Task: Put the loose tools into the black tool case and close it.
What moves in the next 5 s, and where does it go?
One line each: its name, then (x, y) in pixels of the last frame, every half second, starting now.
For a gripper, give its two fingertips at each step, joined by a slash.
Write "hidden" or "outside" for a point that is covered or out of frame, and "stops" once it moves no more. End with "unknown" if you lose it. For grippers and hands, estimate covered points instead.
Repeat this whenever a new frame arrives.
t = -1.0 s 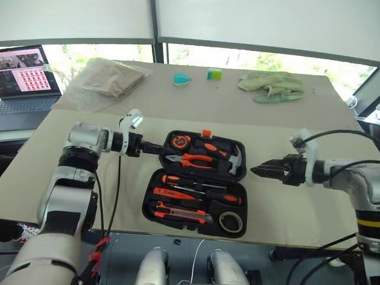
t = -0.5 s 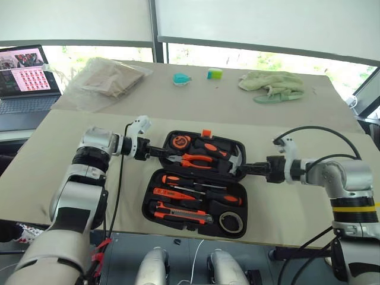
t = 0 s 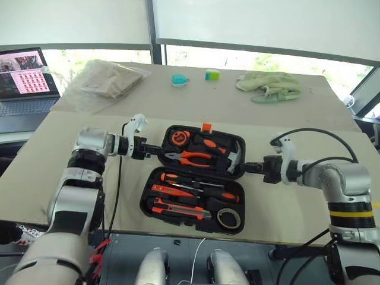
black tool case: (196, 179) (209, 157) (208, 166) (203, 171) (202, 172) (203, 171) (205, 166) (211, 158) (206, 177) (205, 182) (207, 183)
left gripper: (172, 151)/(170, 153) (176, 133)/(175, 136) (171, 140)/(172, 143) (133, 141)/(152, 154) (173, 140)/(170, 143) (181, 141)/(178, 144) (179, 140)/(177, 142) (175, 135)/(175, 138) (150, 146)/(159, 155) (136, 142)/(146, 155) (176, 143)/(176, 145)
right gripper: (237, 166)/(239, 168) (249, 148)/(249, 151) (254, 162)/(252, 165) (280, 164)/(260, 181) (242, 156)/(244, 159) (242, 159)/(243, 162) (246, 155)/(247, 158) (253, 150)/(252, 153) (263, 170)/(256, 180) (267, 212)/(263, 221) (240, 219)/(240, 221)

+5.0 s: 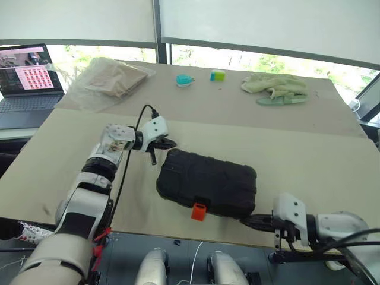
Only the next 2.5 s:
black tool case: (207, 183) (214, 178) (211, 177) (209, 176) (207, 174) (205, 173)
left gripper: (176, 143)/(176, 145) (177, 157)/(177, 159) (208, 173)/(208, 176) (211, 168)/(211, 171) stops
right gripper: (240, 219)/(240, 221) (251, 193)/(251, 195) (239, 208)/(239, 210) (232, 206)/(232, 207) (227, 203)/(227, 205) (226, 204)/(226, 205)

